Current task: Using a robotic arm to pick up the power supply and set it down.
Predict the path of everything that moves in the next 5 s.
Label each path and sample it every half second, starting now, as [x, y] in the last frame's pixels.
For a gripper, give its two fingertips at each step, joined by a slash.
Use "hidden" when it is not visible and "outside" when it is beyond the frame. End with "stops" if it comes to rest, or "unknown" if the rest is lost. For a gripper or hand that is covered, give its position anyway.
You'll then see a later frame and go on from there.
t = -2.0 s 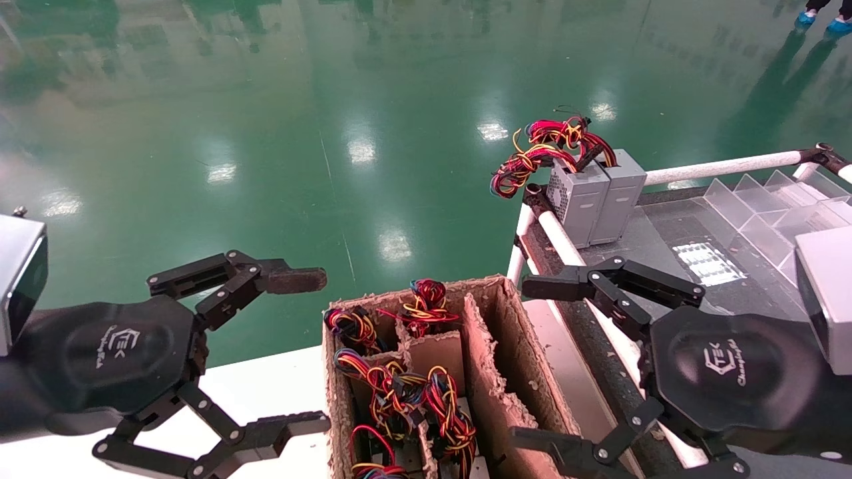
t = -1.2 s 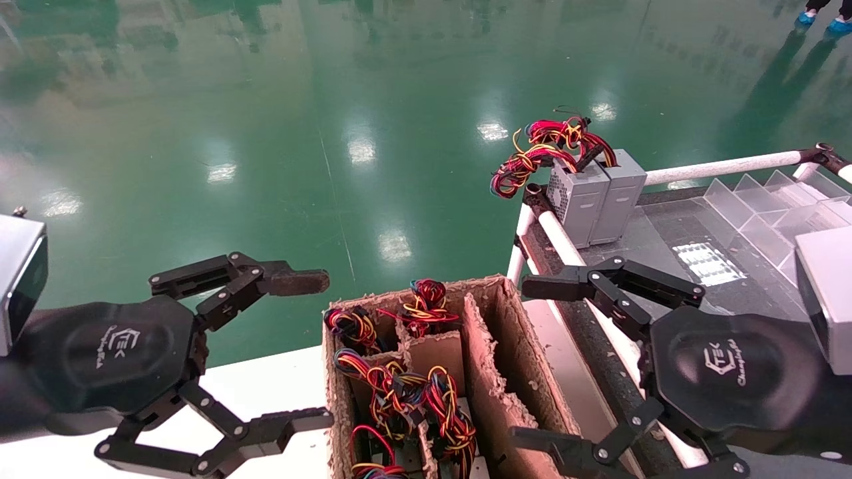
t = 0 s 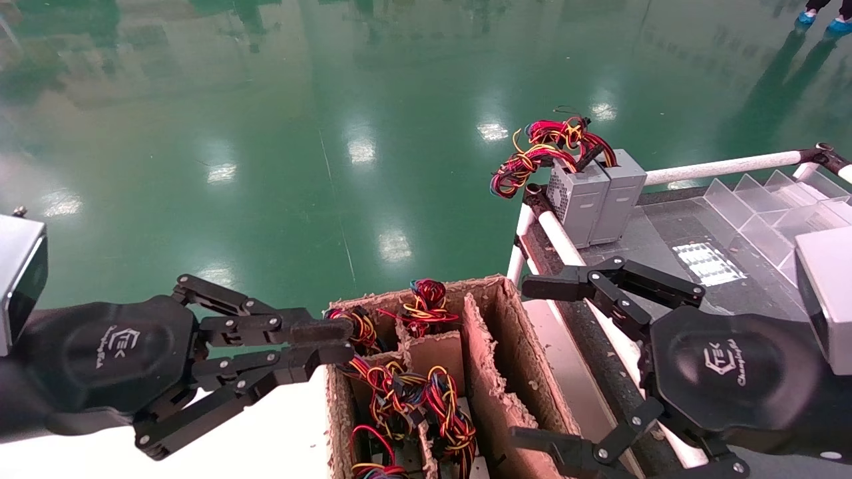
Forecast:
gray power supply with colored cables: hidden hidden hidden hidden hidden hidden hidden hidden [520, 404] [582, 327] [652, 251]
robot's left gripper: [351, 359]/[351, 325] [353, 345]/[353, 337] [352, 351]/[352, 332] [347, 377]/[347, 310] [332, 410]/[334, 287] [322, 424]/[327, 279] stops
robot's right gripper: [514, 434]/[521, 314] [515, 432]/[523, 314] [522, 452]/[530, 346] outside/[507, 455] outside outside outside outside [537, 342]/[538, 330] [639, 173]/[642, 163] [726, 130]/[731, 121]

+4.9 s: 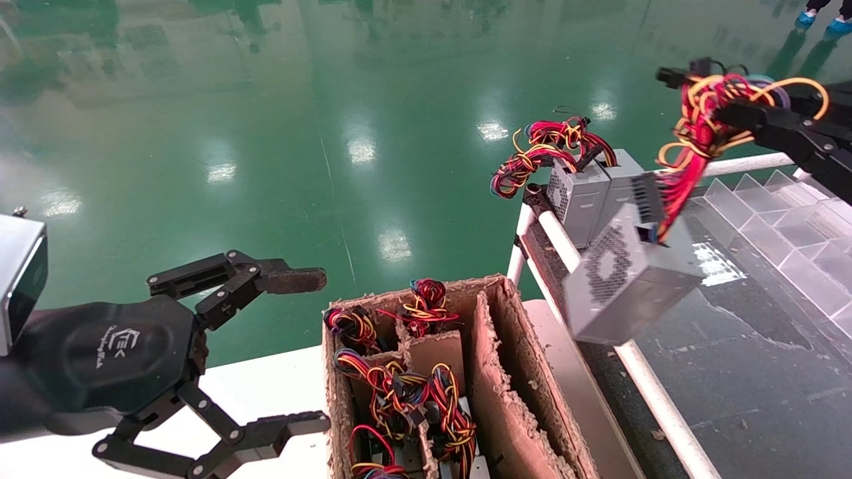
gray power supply with colored cables: [643, 250] [688, 253] [650, 261] [632, 229] [674, 206] [674, 192] [673, 184] [672, 186] [669, 187] [661, 180] [650, 175]
robot's right gripper: [715, 128]/[719, 120] [733, 150]/[738, 143] [673, 161]/[678, 155] [670, 128]/[675, 123] [719, 99]/[725, 94] [725, 88]/[731, 83] [693, 82]/[699, 77] [692, 91]/[698, 87] [701, 93]/[707, 88] [668, 81]/[674, 77] [648, 85]/[653, 81]

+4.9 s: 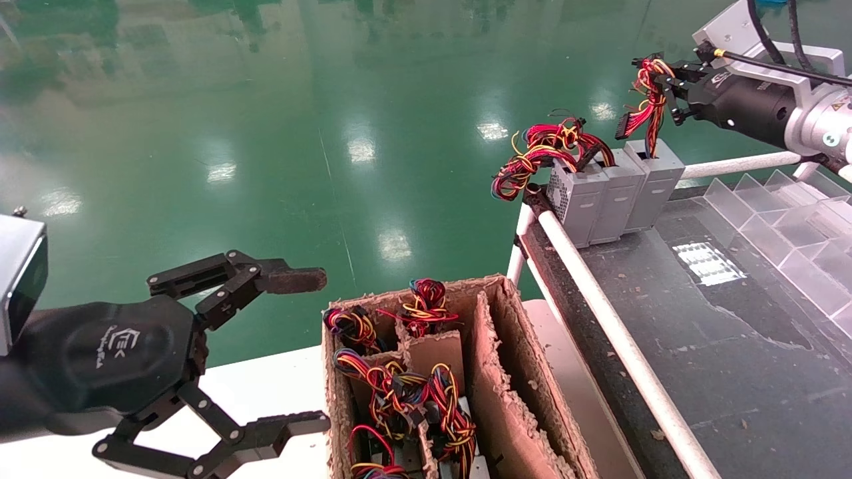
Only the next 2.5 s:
robot's right gripper: [651, 83]/[656, 78] [641, 91]/[647, 86] [641, 92]/[654, 82] [650, 56]/[684, 37] [633, 51]/[683, 24] [598, 89]/[645, 51]

